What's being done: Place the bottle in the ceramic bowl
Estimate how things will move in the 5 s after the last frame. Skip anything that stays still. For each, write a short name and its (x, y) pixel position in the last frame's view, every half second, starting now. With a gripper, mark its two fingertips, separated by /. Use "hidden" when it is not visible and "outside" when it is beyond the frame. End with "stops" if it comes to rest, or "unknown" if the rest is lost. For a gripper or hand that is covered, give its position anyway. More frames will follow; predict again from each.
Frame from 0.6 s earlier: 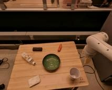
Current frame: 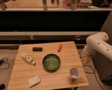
robot's right gripper: (86, 64)/(83, 53) (86, 64)/(83, 53) (86, 64)/(83, 53) (86, 64)/(83, 53) (86, 64)/(83, 53) (86, 64)/(83, 53) (79, 63)/(76, 51) (72, 62)/(69, 50) (67, 61)/(63, 49) (63, 60)/(58, 50) (59, 60)/(52, 50)

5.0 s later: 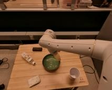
robot's right gripper: (59, 60)/(52, 50) (55, 61)/(48, 52) (53, 62)/(45, 53) (51, 63)/(44, 55) (50, 63)/(44, 57) (48, 62)/(45, 59) (49, 63)/(44, 59) (48, 62)/(45, 60) (47, 62)/(46, 61) stops

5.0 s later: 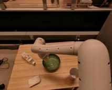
robot's right gripper: (47, 62)/(46, 61) (47, 62)/(46, 61) (47, 62)/(46, 61) (46, 61)/(45, 61) (45, 61)/(44, 60) (46, 62)/(42, 60) (46, 63)/(42, 60) (48, 63)/(38, 59) (47, 63)/(38, 59) (45, 63)/(35, 60) (43, 64)/(34, 61)

